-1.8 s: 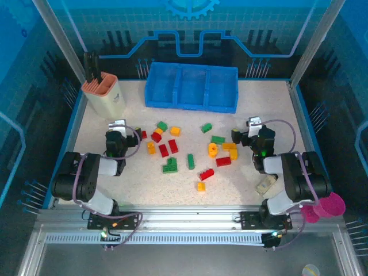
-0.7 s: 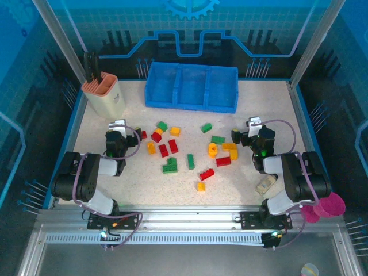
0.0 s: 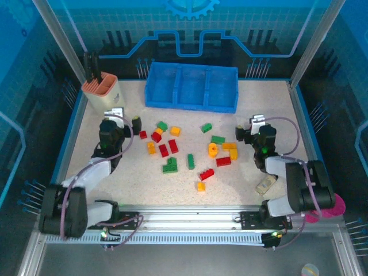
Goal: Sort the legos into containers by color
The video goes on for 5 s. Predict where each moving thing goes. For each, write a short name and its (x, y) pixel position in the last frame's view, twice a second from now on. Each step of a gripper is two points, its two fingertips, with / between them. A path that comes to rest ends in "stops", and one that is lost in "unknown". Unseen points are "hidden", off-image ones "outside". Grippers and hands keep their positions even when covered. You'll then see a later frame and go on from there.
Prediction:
narrow red lego brick: hidden (251, 129) (251, 129) (251, 129) (251, 129) (231, 103) (221, 91) (224, 98) stops
robot's left gripper: (115, 118)/(136, 117) (116, 86)/(140, 89) (128, 98)/(150, 105) (133, 102)/(154, 109) (135, 103)/(155, 110) (135, 103)/(155, 111) (135, 103)/(155, 111) (139, 105)/(159, 114) (180, 121)/(195, 132) (195, 119)/(209, 130) (200, 124)/(210, 133)
robot's right gripper: (240, 127)/(259, 124) (245, 108)/(261, 111) (249, 122)/(261, 127) (248, 127)/(256, 131) (249, 127)/(253, 129) (228, 93)/(233, 92) (220, 89)/(224, 88) (219, 95)/(225, 94) (216, 93)/(225, 91) (226, 107)/(235, 105) (231, 137)/(241, 137)

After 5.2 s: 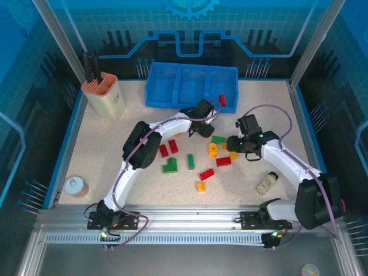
square yellow lego brick: (233, 154) (233, 154) (233, 154) hidden hidden hidden (201, 87) hidden hidden hidden (164, 79)
robot's left gripper: (202, 126)/(208, 132) (203, 128)/(206, 131) (199, 107)/(202, 110) (185, 87)/(189, 89) (185, 92)/(193, 95) (182, 86)/(194, 90) (160, 80)/(176, 85) (131, 115)/(150, 119) (129, 152)/(148, 150) (131, 152)/(149, 150) (136, 155)/(153, 152)
robot's right gripper: (230, 145)/(240, 145) (229, 153)/(241, 154) (229, 154)/(239, 155) (230, 156)/(239, 157) (231, 157)/(237, 158) (232, 152)/(238, 152) (214, 106)/(221, 105) (183, 82)/(188, 80) (160, 94)/(164, 90) (159, 98)/(165, 91) (159, 106)/(165, 99)

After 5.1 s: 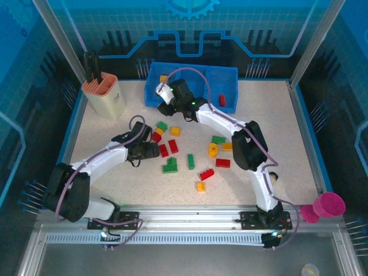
robot's left gripper: (137, 154)/(154, 152) (147, 152)/(156, 151) (149, 150)/(155, 150) (157, 107)/(163, 107) (161, 92)/(167, 93) (159, 86)/(169, 86) (158, 86)/(169, 87) (151, 78)/(164, 80) (140, 96)/(157, 98) (136, 133)/(152, 132) (136, 142)/(152, 138)
robot's right gripper: (160, 107)/(166, 100) (180, 128)/(188, 122) (198, 144)/(208, 140) (221, 155)/(236, 155) (225, 162)/(242, 165) (218, 162)/(236, 165) (213, 163)/(229, 165) (217, 165)/(229, 165) (221, 126)/(234, 126) (216, 102)/(227, 101) (214, 90)/(224, 90)

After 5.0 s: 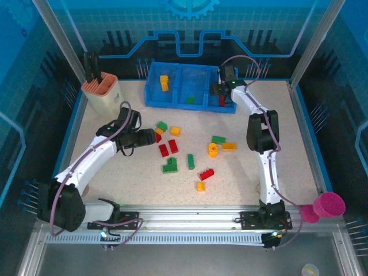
square yellow lego brick: (164, 79) (164, 79) (158, 84) (153, 90) (153, 90) (153, 90) (153, 90) (153, 90) hidden (153, 90) (153, 90)
stepped yellow lego brick: (165, 86) (165, 86) (160, 91) (156, 96) (156, 96) (156, 96) (156, 96) (156, 96) hidden hidden (156, 96)
robot's left gripper: (136, 141)/(152, 138) (141, 142)/(155, 138) (148, 141)/(161, 136) (154, 140)/(166, 135) (151, 142)/(163, 138) (151, 141)/(162, 137) (152, 140)/(158, 138) (150, 139)/(156, 138) (179, 95)/(185, 95) (199, 87)/(204, 87) (204, 88)/(210, 88)
robot's right gripper: (214, 90)/(224, 90) (212, 96)/(224, 95) (210, 94)/(224, 94) (209, 90)/(219, 89) (209, 92)/(218, 91) (207, 99)/(215, 99) (206, 101)/(214, 100) (207, 103)/(216, 102) (215, 116)/(224, 115) (217, 149)/(227, 149) (211, 155)/(220, 154)

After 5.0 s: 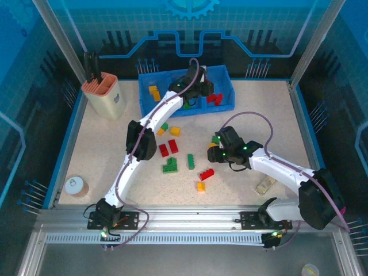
rounded yellow lego brick: (213, 150) (213, 150) (213, 150) (213, 150) (213, 150) (213, 150) (209, 144) (181, 110) hidden hidden hidden
robot's left gripper: (204, 88)/(210, 88) (204, 86)/(213, 86) (198, 84)/(209, 84) (179, 79)/(194, 82) (165, 92)/(180, 94) (161, 93)/(176, 95) (150, 96)/(166, 98) (123, 116)/(142, 116) (120, 130)/(140, 130) (120, 133)/(140, 133) (121, 133)/(140, 133)
robot's right gripper: (211, 155)/(221, 154) (210, 156)/(220, 155) (210, 155)/(221, 154) (203, 146)/(214, 145) (208, 149)/(220, 146) (210, 153)/(220, 150) (208, 150)/(216, 148) (178, 113)/(185, 109) (156, 107)/(161, 101) (153, 109)/(157, 102) (152, 108)/(156, 98)

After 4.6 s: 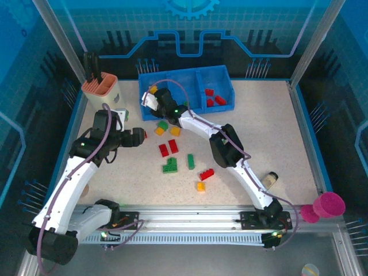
long yellow lego brick: hidden hidden (231, 145) (231, 145) (231, 145) (231, 145) (232, 143) (232, 141) (221, 132) (191, 114) (162, 96)
robot's left gripper: (120, 133)/(140, 133) (121, 133)/(141, 133) (124, 131)/(143, 131) (131, 126)/(149, 126) (136, 124)/(153, 124) (136, 124)/(153, 124) (135, 124)/(152, 124) (134, 124)/(152, 124) (134, 124)/(152, 124) (132, 123)/(151, 123) (123, 129)/(142, 128)
robot's right gripper: (153, 108)/(157, 100) (151, 108)/(156, 99) (157, 106)/(161, 96) (210, 111)/(220, 110) (233, 145)/(240, 152) (231, 143)/(236, 153) (229, 144)/(235, 155) (229, 138)/(233, 144) (233, 134)/(236, 136) (202, 107)/(206, 106) (160, 92)/(162, 89)

